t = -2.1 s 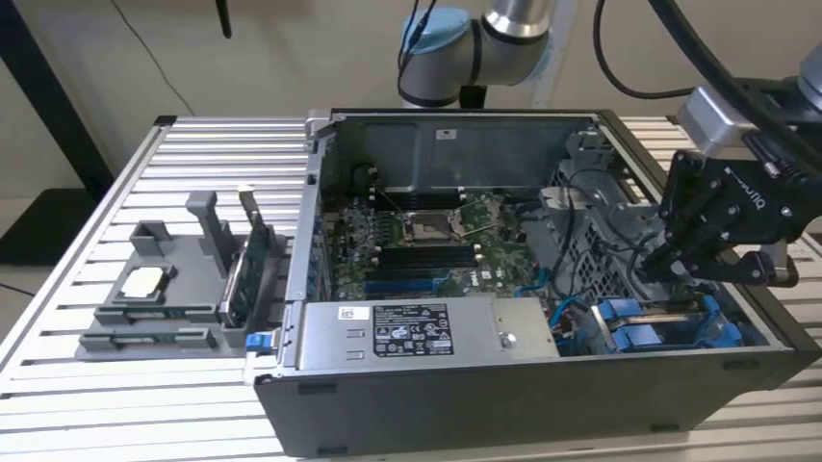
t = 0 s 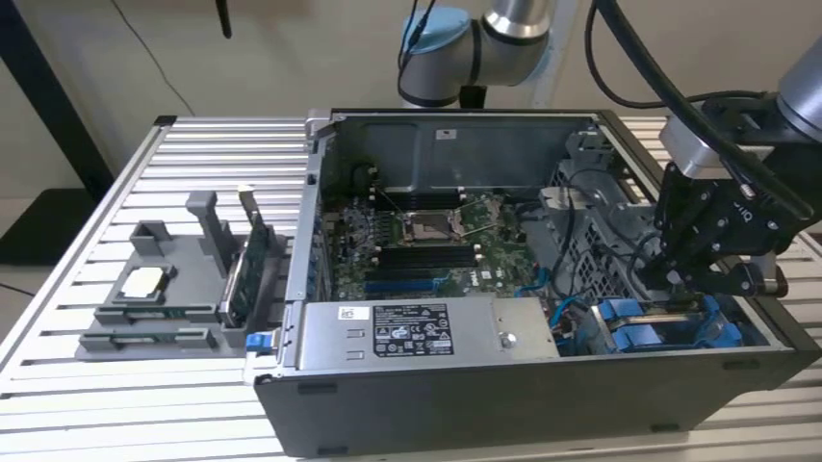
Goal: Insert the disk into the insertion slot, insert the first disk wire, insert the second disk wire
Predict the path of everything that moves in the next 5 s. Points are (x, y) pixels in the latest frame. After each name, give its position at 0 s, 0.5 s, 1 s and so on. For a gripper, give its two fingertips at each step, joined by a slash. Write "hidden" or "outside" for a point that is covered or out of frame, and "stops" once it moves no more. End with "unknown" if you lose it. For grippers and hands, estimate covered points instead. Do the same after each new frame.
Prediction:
gripper: (654, 279)/(657, 284) (654, 279)/(657, 285) (655, 280)/(658, 286) (655, 282)/(658, 287) (657, 285)/(659, 290) (658, 288)/(661, 294) (659, 291)/(662, 297) stops

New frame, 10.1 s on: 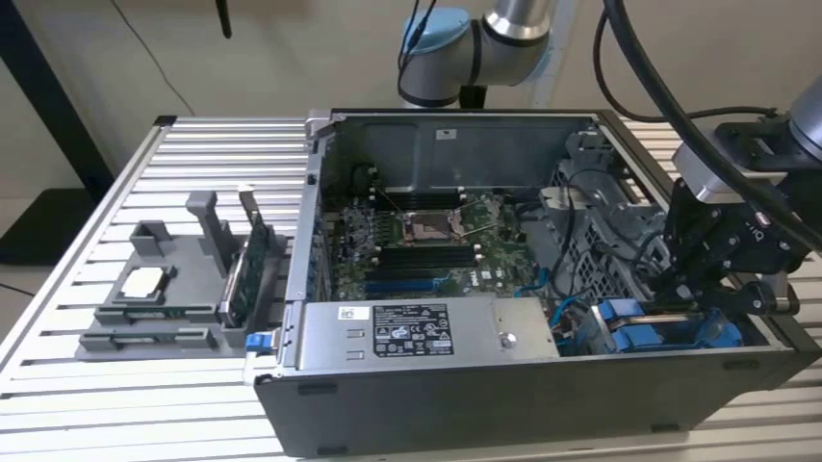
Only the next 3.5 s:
gripper: (664, 291)/(667, 297) (664, 291)/(667, 297) (663, 292)/(666, 298) (662, 294)/(665, 300) (660, 291)/(667, 304) (659, 287)/(669, 307) (663, 281)/(674, 301) (670, 272)/(681, 292)

